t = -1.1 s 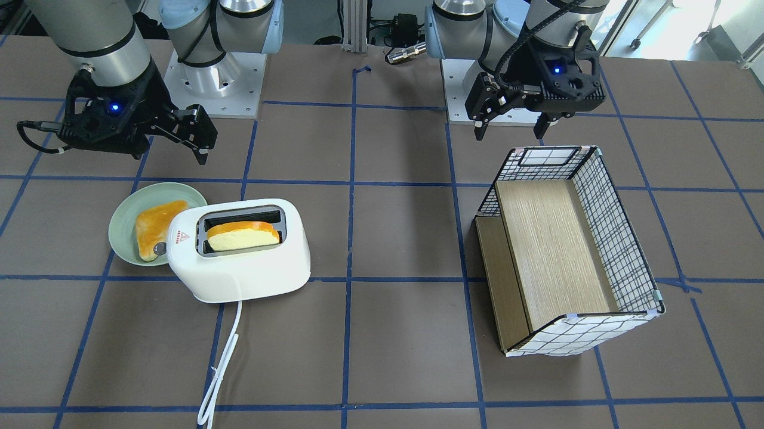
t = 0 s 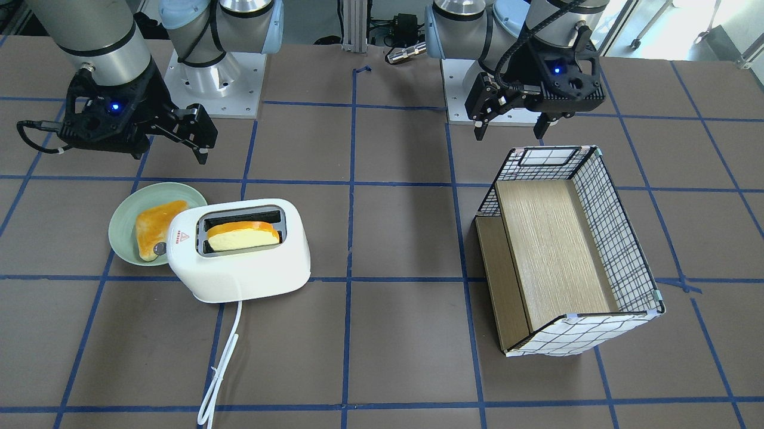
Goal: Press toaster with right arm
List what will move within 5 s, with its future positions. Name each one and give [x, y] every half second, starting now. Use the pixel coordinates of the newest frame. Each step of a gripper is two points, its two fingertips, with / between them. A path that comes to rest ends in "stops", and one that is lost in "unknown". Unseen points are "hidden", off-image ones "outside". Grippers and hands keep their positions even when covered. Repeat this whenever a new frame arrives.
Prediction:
robot's right gripper: [203, 160]/[144, 155] [203, 160]/[144, 155] [202, 158]/[142, 154] [201, 160]/[142, 155] [168, 168]/[109, 167] [123, 190]/[94, 192] [130, 216]/[130, 216] [146, 239]/[145, 239] [155, 248]/[154, 248] [158, 254]/[158, 254] [163, 257]/[162, 258]

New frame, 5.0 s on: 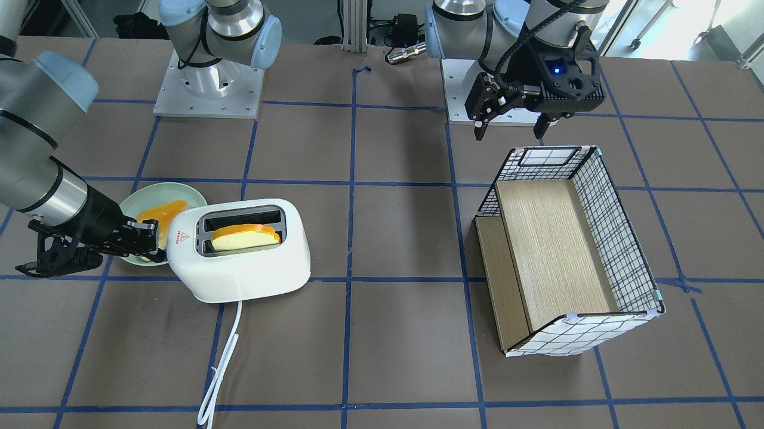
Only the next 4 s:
robot's right gripper: [163, 257]/[162, 258] [165, 260]/[165, 260] [164, 260]/[164, 260] [153, 257]/[150, 257] [140, 228]/[100, 232] [126, 187]/[72, 189] [174, 177]/[116, 176] [211, 168]/[152, 166] [214, 164]/[154, 162]

